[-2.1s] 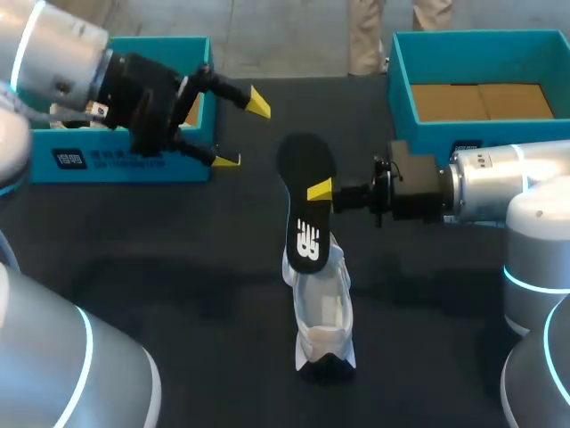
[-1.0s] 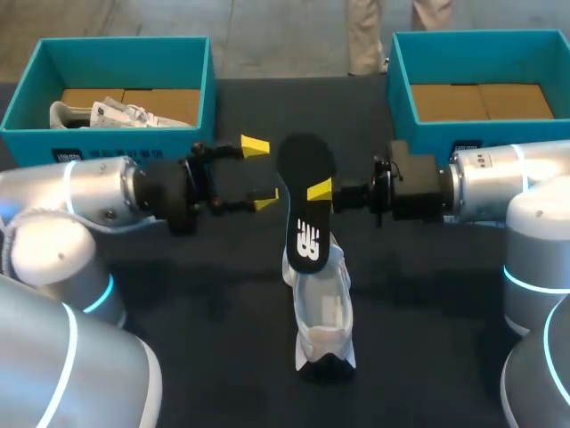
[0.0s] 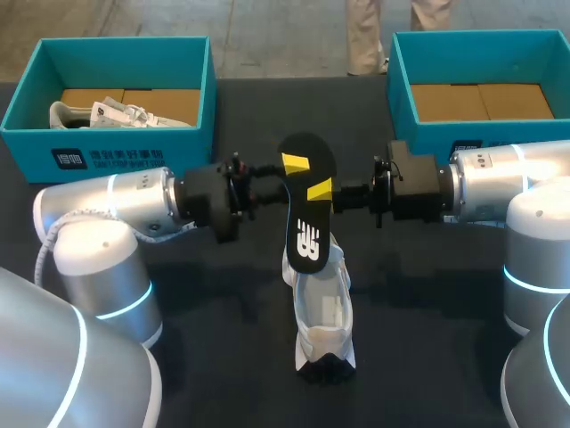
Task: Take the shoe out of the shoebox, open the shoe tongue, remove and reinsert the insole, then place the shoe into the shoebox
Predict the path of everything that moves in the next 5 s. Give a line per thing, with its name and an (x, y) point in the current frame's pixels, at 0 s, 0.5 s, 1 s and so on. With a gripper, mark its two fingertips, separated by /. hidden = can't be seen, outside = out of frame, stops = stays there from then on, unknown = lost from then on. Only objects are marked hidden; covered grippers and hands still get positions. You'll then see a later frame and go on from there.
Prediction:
black insole: (308, 201) (308, 201) (309, 200) (305, 209) (294, 232) (283, 268) (277, 291) (271, 301) (266, 312) (261, 319) (261, 327)
robot's left gripper: (309, 166)/(311, 183) (309, 171)/(310, 180) (314, 176)/(314, 178) (312, 180)/(312, 183) (302, 207)/(302, 210) (294, 244)/(293, 247) (295, 261)/(294, 264) (292, 291)/(291, 294) (290, 298)/(289, 301) (286, 311)/(285, 315) (287, 321)/(286, 324)
robot's right gripper: (308, 197)/(308, 199) (308, 197)/(308, 199) (308, 197)/(308, 199) (309, 188)/(314, 212) (337, 191)/(349, 228) (384, 203)/(401, 230) (405, 199)/(420, 226) (402, 241)/(418, 240) (412, 257)/(424, 248) (400, 284)/(406, 254) (408, 306)/(408, 266)

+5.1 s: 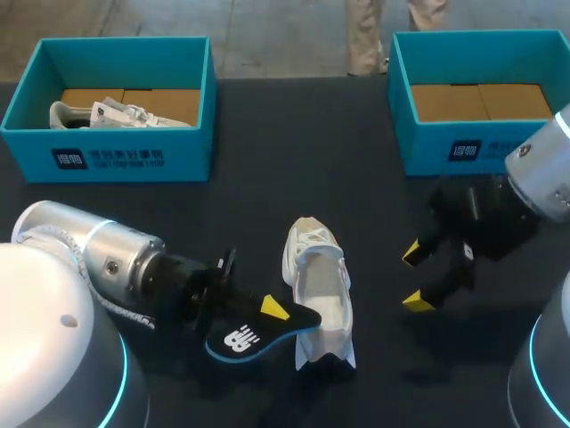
black insole: (261, 329) (264, 333) (271, 335) (277, 331) (298, 327) (308, 326) (309, 326) (310, 327) (310, 322) (311, 317) (313, 316)
robot's left gripper: (287, 321)/(286, 324) (288, 324)/(287, 328) (295, 330)/(294, 334) (298, 322)/(298, 326) (317, 318)/(316, 322) (325, 318)/(325, 322) (325, 318)/(325, 322) (325, 320)/(325, 324) (324, 316)/(324, 319) (325, 311)/(325, 314) (324, 310)/(324, 313)
robot's right gripper: (409, 307)/(408, 266) (399, 316)/(401, 268) (397, 338)/(399, 290) (388, 353)/(392, 305) (381, 358)/(386, 310) (382, 359)/(387, 312) (375, 350)/(381, 305) stops

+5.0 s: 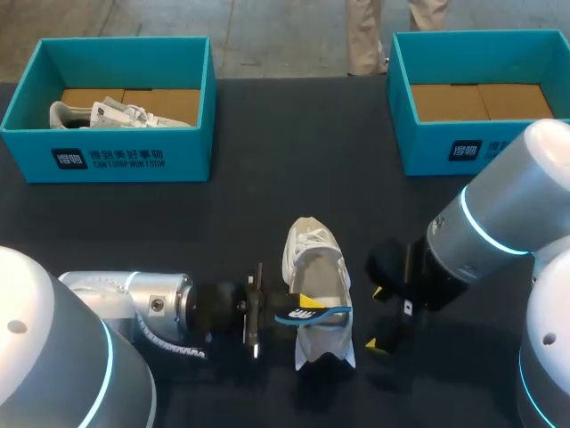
black insole: (313, 316) (315, 312) (319, 308) (320, 312) (322, 321) (321, 314) (319, 307) (317, 300) stops
robot's left gripper: (324, 310)/(324, 313) (324, 309)/(324, 313) (325, 307)/(325, 311) (326, 308)/(326, 316) (329, 311)/(328, 322) (332, 314)/(331, 321) (334, 318)/(333, 322) (329, 314)/(328, 317) (330, 309)/(330, 312) (334, 315)/(333, 323) (332, 318)/(332, 322)

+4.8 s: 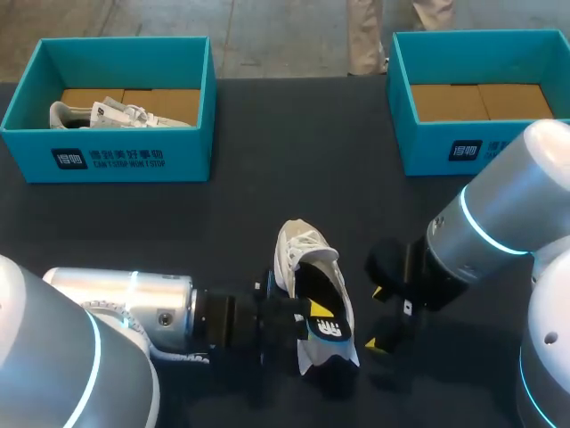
black insole: (319, 300) (318, 295) (317, 293) (318, 293) (317, 291) (316, 291) stops
robot's left gripper: (332, 317)/(331, 325) (329, 319)/(329, 322) (325, 311)/(325, 314) (332, 310)/(331, 322) (325, 319)/(325, 322) (322, 313)/(321, 316) (330, 307)/(328, 321) (325, 317)/(325, 320) (320, 311)/(319, 314) (326, 312)/(325, 321) (317, 318)/(317, 321)

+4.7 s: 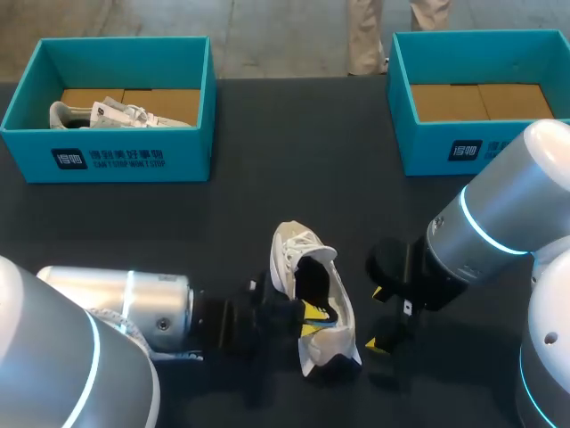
robot's left gripper: (324, 318)/(323, 323) (320, 313)/(319, 315) (330, 309)/(327, 323) (313, 305)/(309, 322) (308, 304)/(302, 321) (297, 296)/(289, 311) (267, 308)/(262, 312) (249, 303)/(248, 304) (248, 304)/(247, 304) (259, 294)/(259, 294) (281, 293)/(281, 293)
robot's right gripper: (372, 347)/(378, 303) (372, 347)/(378, 303) (372, 347)/(378, 303) (372, 347)/(378, 303) (372, 347)/(378, 303) (372, 347)/(378, 303) (372, 347)/(378, 303) (376, 347)/(381, 302) (408, 337)/(406, 292) (437, 327)/(426, 282) (442, 329)/(430, 283)

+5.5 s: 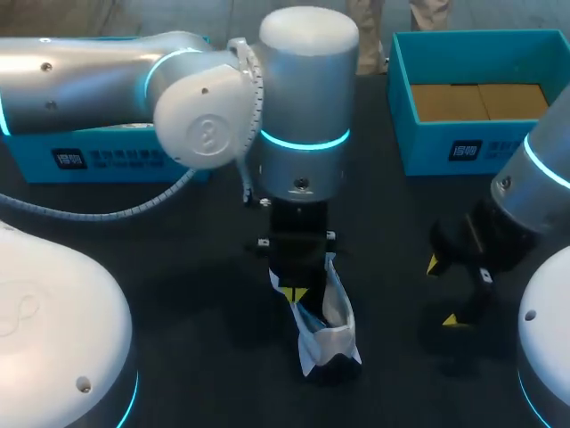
robot's left gripper: (293, 298)/(292, 297) (299, 309)/(298, 309) (302, 312)/(302, 312) (306, 320)/(306, 320) (313, 314)/(312, 314) (311, 323)/(310, 323) (318, 325)/(317, 325) (318, 331)/(317, 331) (320, 335)/(319, 335) (322, 317)/(322, 317) (312, 314)/(311, 314)
robot's right gripper: (449, 324)/(434, 278) (474, 320)/(456, 275) stops

